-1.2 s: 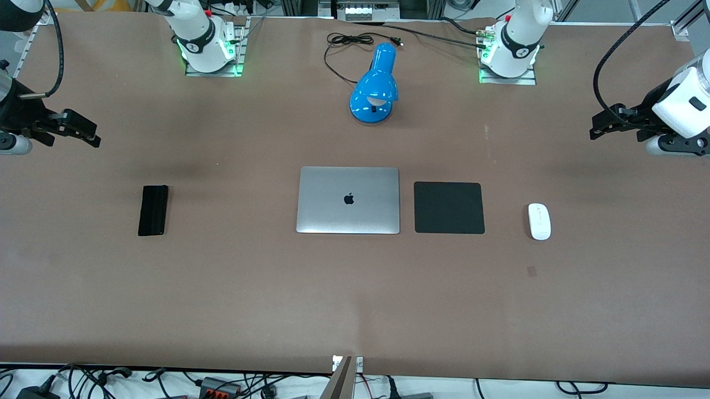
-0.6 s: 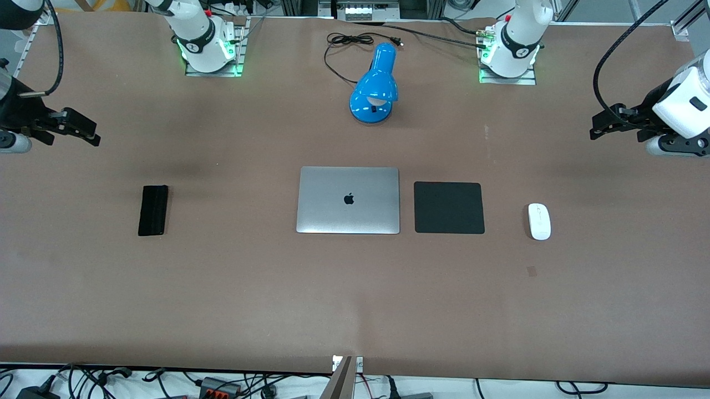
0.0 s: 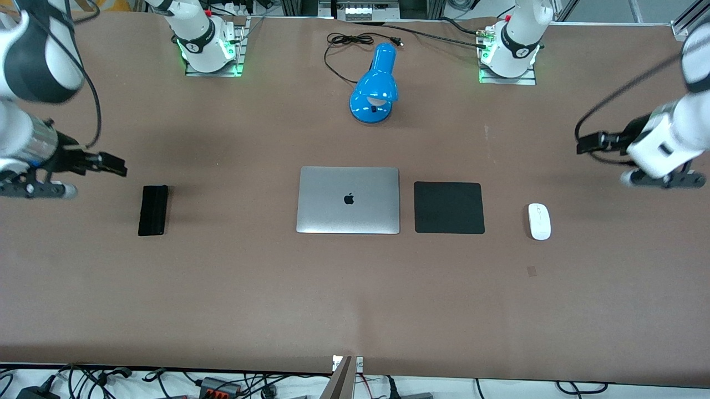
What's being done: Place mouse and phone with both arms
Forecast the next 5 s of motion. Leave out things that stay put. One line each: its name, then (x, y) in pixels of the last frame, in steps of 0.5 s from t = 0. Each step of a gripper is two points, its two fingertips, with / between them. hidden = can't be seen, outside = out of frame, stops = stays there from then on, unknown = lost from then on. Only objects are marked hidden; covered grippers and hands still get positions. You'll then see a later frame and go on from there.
black smartphone: (153, 211) (153, 211) (153, 211) (153, 211) (153, 211) (154, 211) (168, 212) (227, 211) (258, 206) (266, 204) (274, 202)
white computer mouse: (539, 221) (539, 221) (539, 221) (539, 221) (539, 221) (546, 220) (562, 208) (533, 194) (494, 195) (476, 199) (459, 203)
robot's left gripper: (579, 150)/(618, 151) (550, 209)/(583, 210) (528, 223)/(558, 224) (525, 226)/(553, 227) (527, 227)/(548, 227) (532, 229)/(551, 230) (554, 212)/(575, 214) (523, 197)/(546, 200) (458, 201)/(479, 201) (440, 209)/(458, 209) (440, 211)/(462, 211)
robot's right gripper: (86, 172)/(123, 173) (111, 207)/(144, 210) (134, 214)/(162, 217) (137, 209)/(165, 212) (139, 207)/(167, 209) (142, 208)/(165, 209) (146, 211)/(170, 210) (218, 210)/(243, 208) (260, 201)/(284, 203) stops

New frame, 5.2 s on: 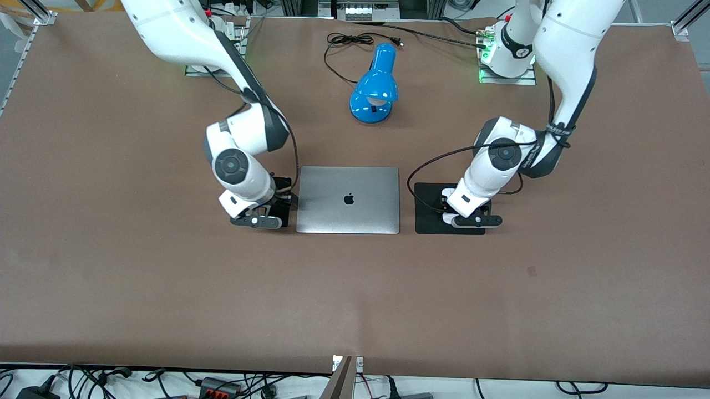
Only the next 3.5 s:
robot's left gripper: (440, 213)/(468, 213) (476, 193)/(511, 191) (556, 173)/(599, 176) (594, 155)/(634, 158) (584, 143)/(626, 145) (584, 142)/(626, 144) (589, 138)/(631, 140) (591, 138)/(634, 140)
robot's right gripper: (259, 203)/(288, 205) (206, 209)/(242, 210) (128, 210)/(168, 211) (42, 200)/(86, 200) (40, 173)/(84, 173) (53, 155)/(95, 155) (52, 152)/(95, 152) (51, 148)/(94, 148)

